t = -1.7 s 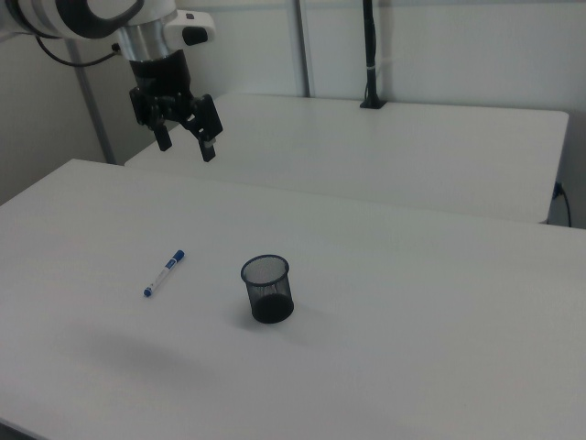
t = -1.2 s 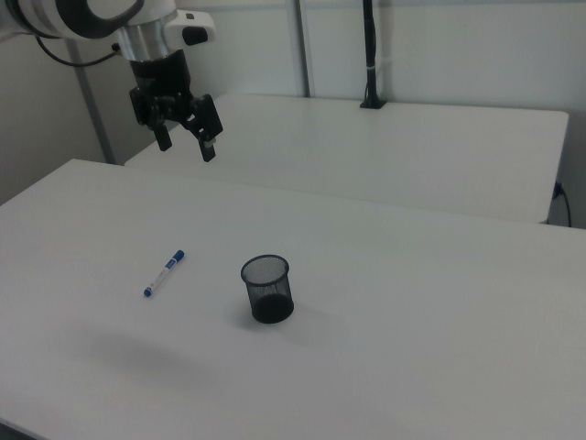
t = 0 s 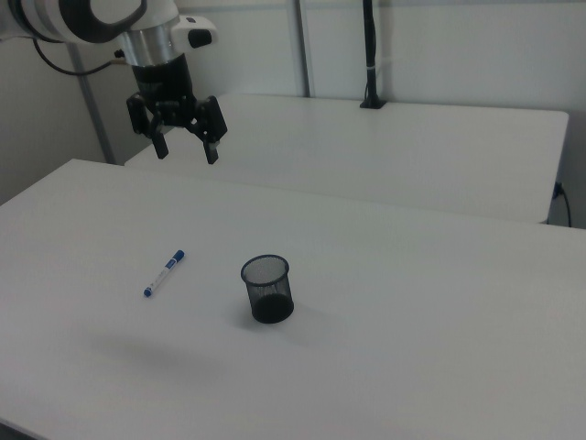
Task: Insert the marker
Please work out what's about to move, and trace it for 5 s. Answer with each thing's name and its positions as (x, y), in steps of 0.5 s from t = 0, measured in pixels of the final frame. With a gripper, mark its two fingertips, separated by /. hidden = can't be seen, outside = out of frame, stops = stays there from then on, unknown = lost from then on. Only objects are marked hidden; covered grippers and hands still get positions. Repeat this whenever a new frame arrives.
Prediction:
blue and white marker: (164, 273) (164, 273) (164, 273) (164, 273) (164, 273) (164, 273) (166, 270) (169, 266) (182, 247) (198, 227) (216, 215)
gripper: (213, 161)/(168, 156) (208, 183)/(162, 181) (192, 203)/(155, 196) (184, 224)/(149, 215) (190, 249)/(158, 244) (191, 261)/(161, 258) (189, 267)/(173, 265) (184, 260)/(179, 259) (191, 217)/(185, 216) (205, 202)/(200, 201) (233, 197)/(227, 195)

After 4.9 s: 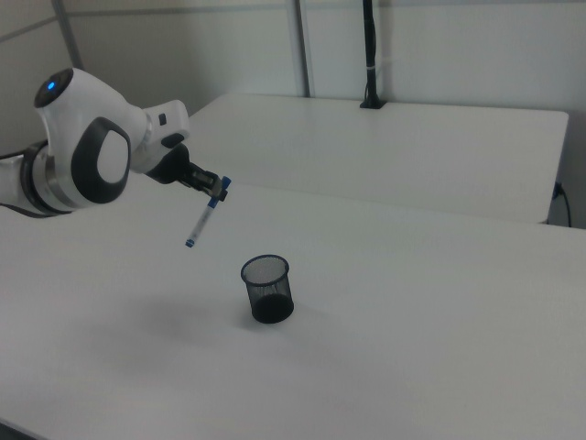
blue and white marker: (209, 212) (236, 224) (264, 236) (279, 246) (278, 251) (276, 256) (273, 265) (267, 277) stops
gripper: (224, 195)/(218, 193) (268, 201)/(262, 199) (292, 220)/(285, 219) (289, 226)/(282, 225) (282, 227)/(275, 226) (284, 238)/(277, 238) (285, 240)/(277, 239) (289, 236)/(272, 234) (297, 221)/(268, 215) (272, 195)/(242, 187) (228, 183)/(202, 166)

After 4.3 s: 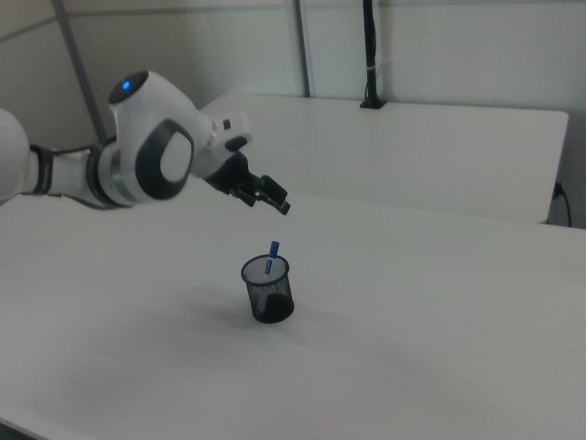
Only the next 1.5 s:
gripper: (286, 209)/(256, 202) (250, 181)/(221, 168) (209, 183)/(183, 164) (215, 177)/(181, 162)

